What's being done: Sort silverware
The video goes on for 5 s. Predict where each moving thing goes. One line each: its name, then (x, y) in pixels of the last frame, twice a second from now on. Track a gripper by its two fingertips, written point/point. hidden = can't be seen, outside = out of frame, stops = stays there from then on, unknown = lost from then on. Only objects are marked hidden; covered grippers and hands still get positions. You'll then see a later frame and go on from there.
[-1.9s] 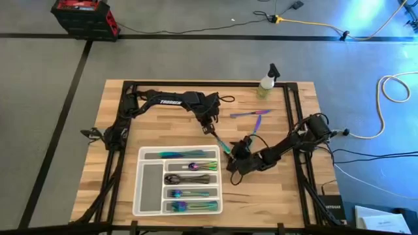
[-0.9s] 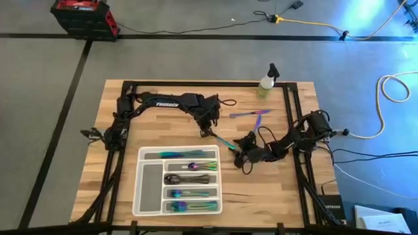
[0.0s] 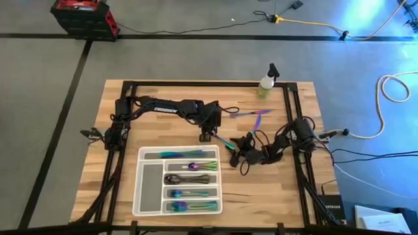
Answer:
iridescent teal knife: (220, 139) (219, 139) (219, 138) (218, 138) (219, 139) (217, 137) (215, 136) stops
left gripper: (213, 135)/(216, 133) (211, 136)/(216, 132) (207, 133)/(214, 128) (205, 133)/(212, 127) (204, 134)/(210, 128) (201, 132)/(207, 126) (199, 128)/(202, 125) (199, 128)/(202, 125) (199, 129)/(203, 126) (192, 133)/(199, 128) (184, 137)/(192, 132)

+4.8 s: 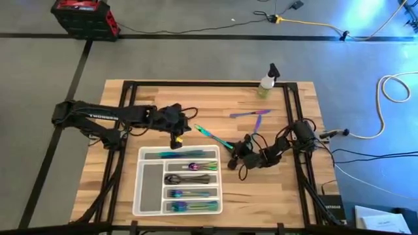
iridescent teal knife: (214, 137) (209, 135) (200, 141) (187, 152) (181, 155) stops
iridescent blue-purple knife: (254, 133) (254, 133) (254, 133) (254, 133) (254, 133) (254, 133) (254, 133) (254, 133) (249, 134) (236, 138) (229, 141)
left gripper: (182, 135)/(191, 129) (187, 139)/(193, 135) (190, 144)/(194, 141) (191, 147)/(194, 144) (191, 147)/(194, 145) (190, 145)/(194, 143) (189, 148)/(193, 146) (191, 145)/(195, 143) (192, 144)/(195, 142) (192, 144)/(195, 142) (194, 138)/(201, 136)
right gripper: (225, 144)/(227, 142) (220, 142)/(222, 140) (209, 147)/(211, 144) (196, 154)/(198, 151) (192, 157)/(193, 152) (201, 155)/(202, 147) (234, 135)/(238, 129) (245, 136)/(252, 133) (246, 135)/(252, 134) (236, 139)/(240, 137) (237, 144)/(239, 142)

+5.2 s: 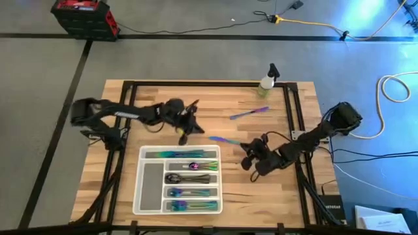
iridescent blue-purple knife: (229, 141) (229, 141) (229, 142) (229, 142) (229, 142) (229, 142) (229, 142) (227, 141) (223, 140) (217, 136) (217, 136)
left gripper: (195, 134)/(204, 132) (203, 136)/(210, 134) (211, 139)/(215, 136) (215, 139)/(217, 137) (215, 139)/(217, 137) (215, 139)/(217, 137) (215, 139)/(217, 137) (213, 139)/(216, 137) (210, 138)/(213, 136) (205, 134)/(207, 132) (203, 134)/(206, 132)
right gripper: (240, 146)/(242, 143) (242, 146)/(244, 143) (245, 146)/(247, 143) (246, 148)/(249, 141) (245, 149)/(248, 140) (241, 149)/(244, 139) (239, 148)/(241, 138) (236, 142)/(238, 133) (226, 140)/(228, 131) (222, 139)/(224, 130) (227, 142)/(229, 133)

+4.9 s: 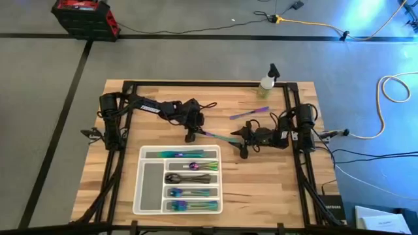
iridescent blue-purple knife: (217, 136) (216, 136) (216, 136) (216, 136) (216, 136) (216, 136) (216, 135) (215, 135) (210, 132) (195, 133) (181, 145)
left gripper: (203, 134)/(206, 132) (202, 134)/(205, 132) (202, 134)/(205, 132) (202, 134)/(205, 132) (202, 134)/(205, 132) (202, 134)/(205, 132) (202, 134)/(205, 131) (201, 130)/(206, 128) (189, 125)/(193, 123) (167, 135)/(170, 132) (164, 150)/(166, 148)
right gripper: (228, 142)/(230, 133) (223, 140)/(225, 132) (222, 140)/(225, 133) (222, 140)/(224, 134) (222, 141)/(224, 134) (223, 142)/(225, 134) (223, 140)/(225, 135) (223, 139)/(225, 136) (220, 136)/(222, 133) (205, 136)/(207, 133) (190, 146)/(191, 142)

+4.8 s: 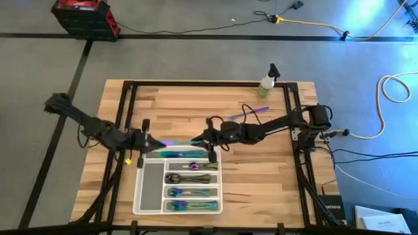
iridescent blue-purple knife: (181, 143) (181, 149) (180, 153) stops
iridescent purple knife: (250, 113) (250, 113) (250, 113) (250, 113) (250, 113) (250, 113) (250, 113) (249, 113) (248, 114) (240, 120) (227, 136)
left gripper: (165, 147)/(167, 145) (163, 154)/(165, 152) (162, 159)/(164, 156) (162, 158)/(165, 155) (174, 149)/(178, 146) (202, 121)/(206, 119) (230, 116)/(232, 113) (233, 117)/(236, 114) (232, 118)/(235, 116) (231, 122)/(234, 119) (219, 132)/(222, 129)
right gripper: (190, 144)/(191, 140) (190, 149)/(191, 145) (190, 153)/(191, 148) (190, 152)/(191, 145) (197, 136)/(197, 131) (226, 116)/(228, 113) (248, 114)/(251, 110) (252, 114)/(254, 110) (251, 115)/(253, 111) (247, 122)/(249, 119) (232, 135)/(234, 131)

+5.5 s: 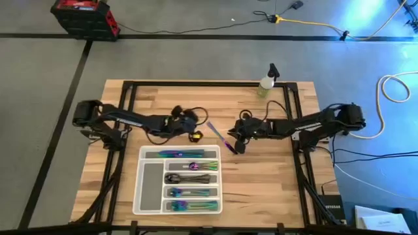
iridescent purple knife: (222, 138) (222, 138) (221, 138) (219, 137) (217, 137) (222, 136) (229, 136) stops
left gripper: (191, 132)/(195, 129) (185, 132)/(189, 129) (182, 134)/(186, 132) (180, 137)/(184, 134) (178, 139)/(182, 136) (178, 140)/(182, 137) (178, 140)/(182, 137) (178, 141)/(182, 138) (177, 143)/(181, 140) stops
right gripper: (227, 133)/(229, 130) (211, 129)/(216, 127) (212, 129)/(216, 127) (213, 128)/(217, 127) (214, 127)/(217, 127) (224, 127)/(227, 128) (235, 128)/(238, 129) (241, 128)/(245, 130) (236, 131)/(241, 133) (230, 135)/(235, 136) (229, 135)/(234, 136)

